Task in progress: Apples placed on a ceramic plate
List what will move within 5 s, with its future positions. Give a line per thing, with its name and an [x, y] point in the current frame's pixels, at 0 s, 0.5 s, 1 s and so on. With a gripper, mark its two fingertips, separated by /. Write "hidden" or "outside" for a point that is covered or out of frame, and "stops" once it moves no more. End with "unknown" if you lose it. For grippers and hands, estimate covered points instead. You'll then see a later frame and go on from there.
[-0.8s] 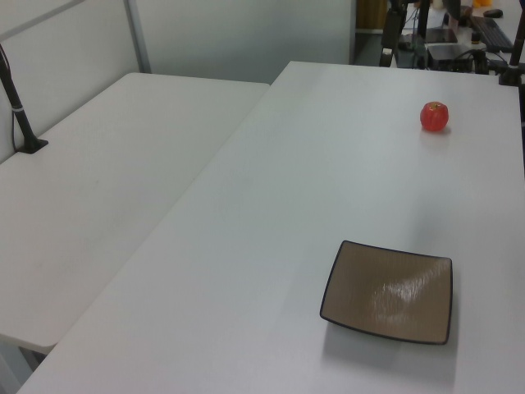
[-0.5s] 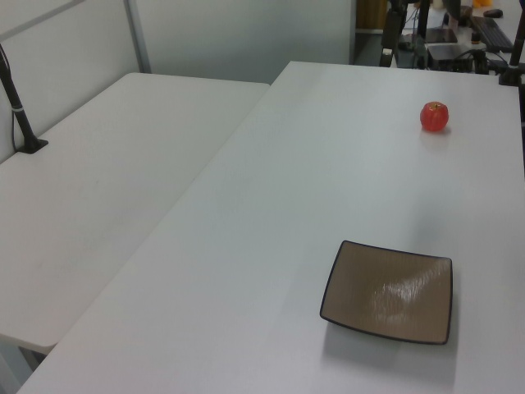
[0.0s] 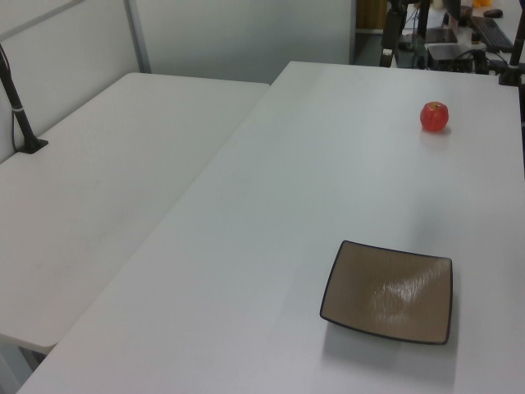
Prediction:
red apple: [434, 117] [434, 117] [434, 117] [434, 117] [434, 117] [434, 117] [434, 117] [434, 117] [434, 117] [433, 109] [432, 83]
gripper: [390, 54]/[385, 67] [398, 59]/[401, 71] [407, 48]/[413, 60] [428, 28]/[434, 39] [436, 40]/[440, 54] [436, 72]/[439, 88] [434, 90]/[438, 108] [434, 105]/[438, 123] [435, 111]/[439, 126] [435, 111]/[438, 124] [432, 80]/[437, 92]

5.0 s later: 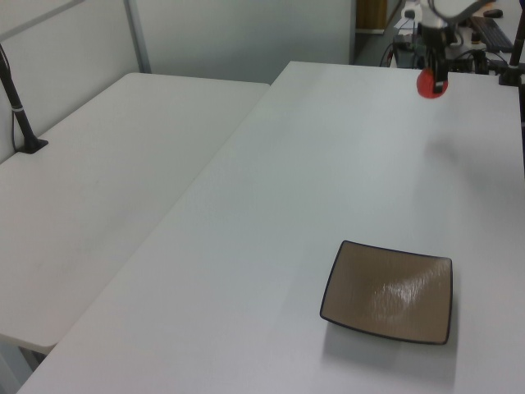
red apple: [432, 83] [424, 79] [418, 100] [409, 159] [396, 227] [388, 268] [385, 279] stops
gripper: [432, 80]/[437, 92] [429, 65]/[436, 75] [413, 98]/[422, 110] [415, 152]/[427, 169] [390, 224]/[397, 244] [386, 263]/[390, 286] [386, 266]/[391, 295] [374, 230]/[378, 260] [394, 127]/[391, 153] [398, 72]/[383, 89] [396, 62]/[386, 78]

